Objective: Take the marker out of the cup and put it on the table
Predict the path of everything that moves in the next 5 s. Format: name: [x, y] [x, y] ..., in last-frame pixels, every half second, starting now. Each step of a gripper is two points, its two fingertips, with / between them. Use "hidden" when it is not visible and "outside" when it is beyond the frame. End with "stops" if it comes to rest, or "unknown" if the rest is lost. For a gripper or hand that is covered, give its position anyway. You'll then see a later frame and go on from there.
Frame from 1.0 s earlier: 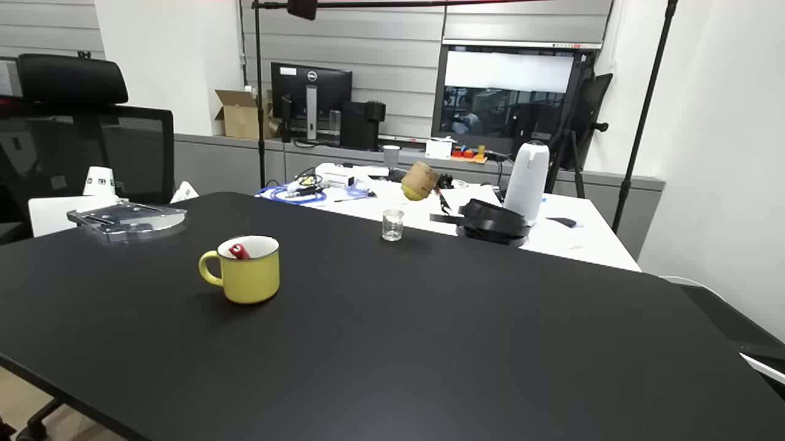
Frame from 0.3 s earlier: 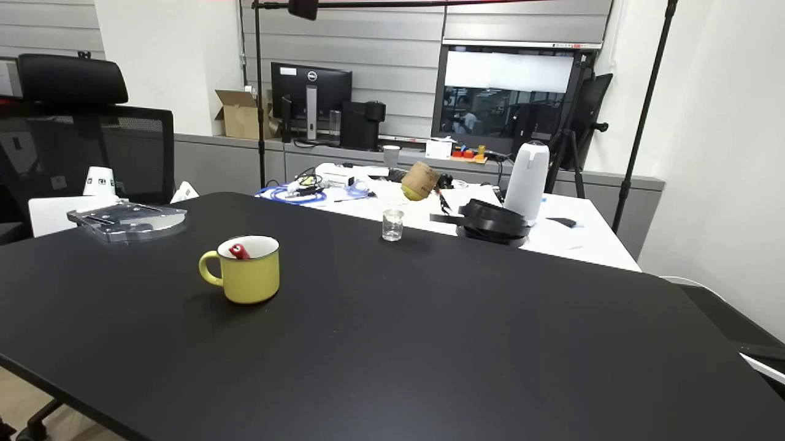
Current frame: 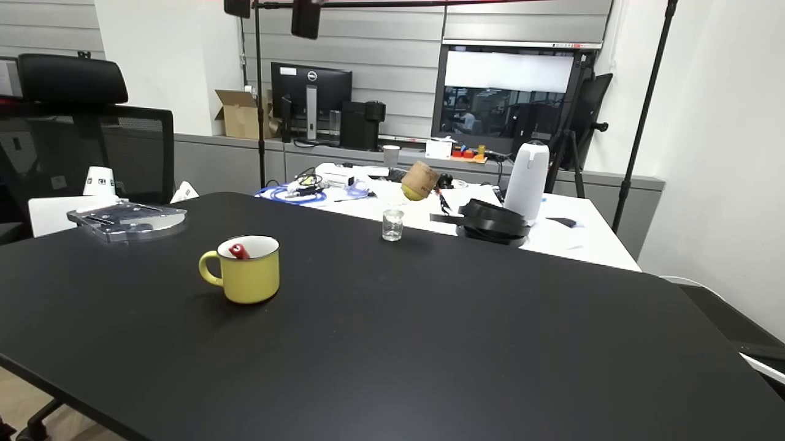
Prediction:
marker with red cap: [250, 269] [250, 269] [250, 269] [250, 269] [250, 269] [250, 269] [250, 269] [250, 269] [251, 268] [254, 250] [251, 203]
gripper: [305, 36]/[243, 18] [268, 134]/[207, 112] [225, 173]/[163, 150] [268, 176]/[213, 158] [250, 228]/[202, 209] [241, 262]/[198, 239] [244, 261]/[205, 237] [248, 262]/[222, 244] [245, 256]/[236, 250] [253, 235]/[244, 229] [236, 173]/[227, 166]

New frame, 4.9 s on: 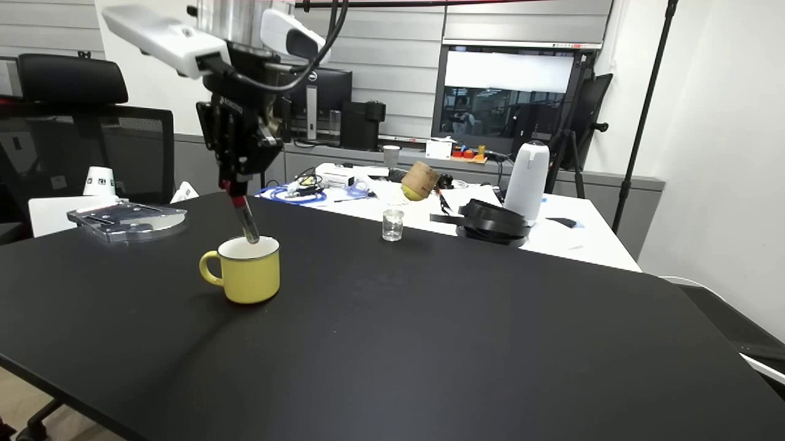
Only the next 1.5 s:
marker with red cap: [242, 213] [277, 176] [300, 204] [322, 237]
gripper: [238, 193]/[229, 186] [270, 150]/[260, 144] [313, 203]/[304, 197] [326, 246]/[317, 241]

